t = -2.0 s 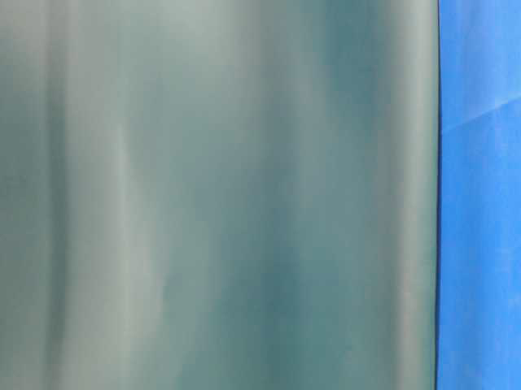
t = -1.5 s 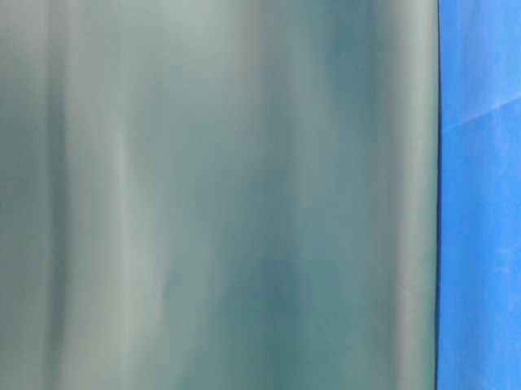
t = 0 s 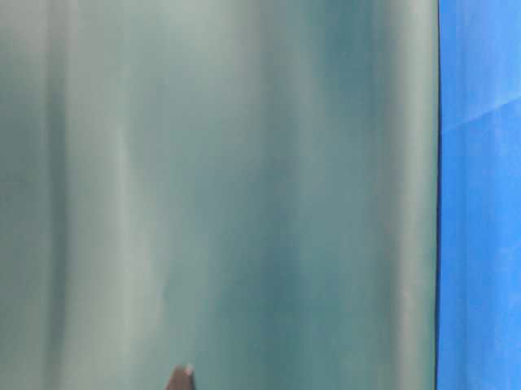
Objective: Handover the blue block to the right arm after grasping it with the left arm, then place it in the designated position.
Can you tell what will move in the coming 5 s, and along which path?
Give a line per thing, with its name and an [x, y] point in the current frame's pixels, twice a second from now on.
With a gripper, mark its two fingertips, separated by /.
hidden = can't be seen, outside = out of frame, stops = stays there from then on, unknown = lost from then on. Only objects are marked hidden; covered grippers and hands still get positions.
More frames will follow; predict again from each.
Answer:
left gripper: [180, 368]/[189, 368] [176, 230]/[197, 231] [210, 148]/[225, 163] [268, 149]/[272, 163] [320, 162]/[319, 170] [361, 173]/[356, 176] [363, 174]/[357, 177] [364, 174]/[359, 177] [424, 184]/[409, 188] [516, 200]/[488, 205] outside

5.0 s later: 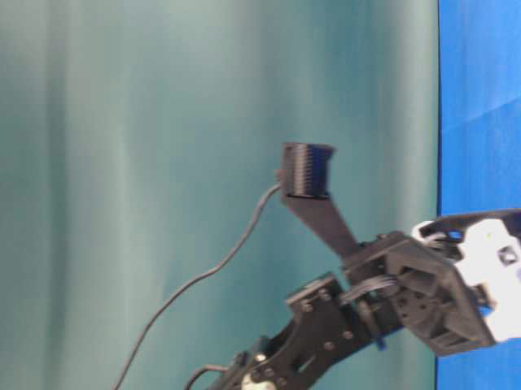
blue block: hidden hidden hidden hidden [404, 230] [299, 228] [262, 226] [257, 220] [253, 214] [213, 230] [183, 258]
left gripper: outside outside outside outside [437, 224]/[420, 229] [326, 221]/[316, 230] [287, 217]/[281, 227] [283, 211]/[276, 222] [278, 205]/[271, 216] [230, 217]/[231, 232] [193, 242]/[200, 259]

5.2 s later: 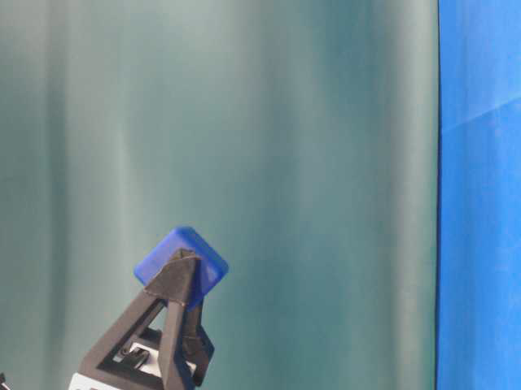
blue block: [182, 268] [184, 270] [182, 276] [180, 282] stops
left gripper: [190, 253]/[198, 269] [193, 254]/[200, 271] [190, 260]/[198, 276] [188, 266]/[196, 282] stops
right gripper: outside outside outside outside outside outside outside outside outside [111, 139]/[200, 118] [130, 260]/[220, 241]

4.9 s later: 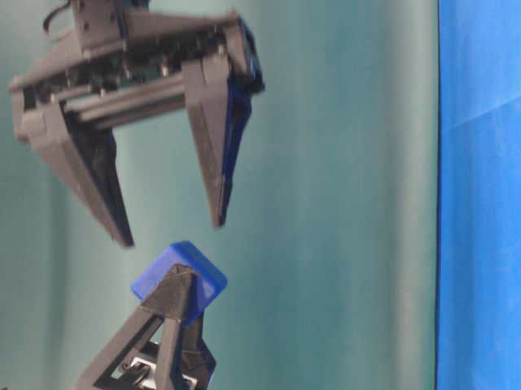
blue block: [179, 283] [174, 283] [174, 284] [177, 285] [177, 286] [175, 220] [172, 139] [169, 60] [144, 55] [120, 50] [106, 48]
left gripper: [186, 267]/[195, 283] [183, 269]/[193, 284] [183, 270]/[193, 285] [186, 270]/[195, 286] [180, 270]/[197, 291] [172, 287]/[195, 297] [164, 309]/[192, 303] [155, 331]/[189, 308] stops
right gripper: [129, 245]/[219, 226] [133, 306]/[222, 288] [143, 317]/[231, 300] [148, 315]/[232, 301] [148, 315]/[233, 301] [151, 256]/[231, 235] [155, 182]/[229, 154] [158, 110]/[225, 74] [146, 90]/[182, 60] [135, 70]/[139, 47] [129, 58]/[115, 39]

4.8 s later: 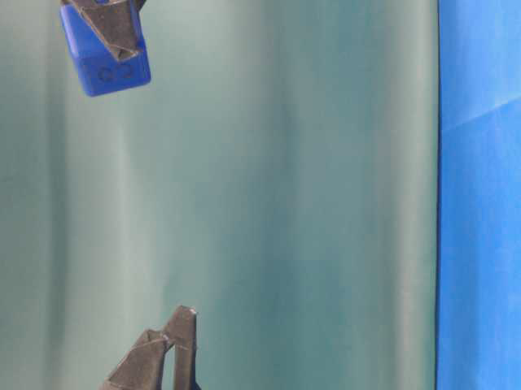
blue block: [106, 47] [107, 48] [109, 49] [110, 50] [126, 47] [178, 62] [253, 90] [329, 118] [419, 165] [518, 223] hidden
right gripper: [129, 58]/[114, 39] [130, 59]/[115, 40] [132, 60]/[117, 41] [134, 61]/[118, 42] [152, 55]/[135, 39] [208, 69]/[185, 56] [289, 97]/[257, 87] [370, 124]/[330, 118] outside outside outside

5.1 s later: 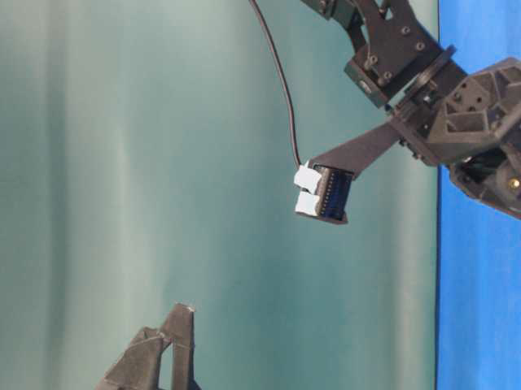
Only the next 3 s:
right gripper: outside outside outside [342, 132]/[329, 138] [240, 84]/[234, 82] [183, 83]/[173, 63] [200, 87]/[189, 65]

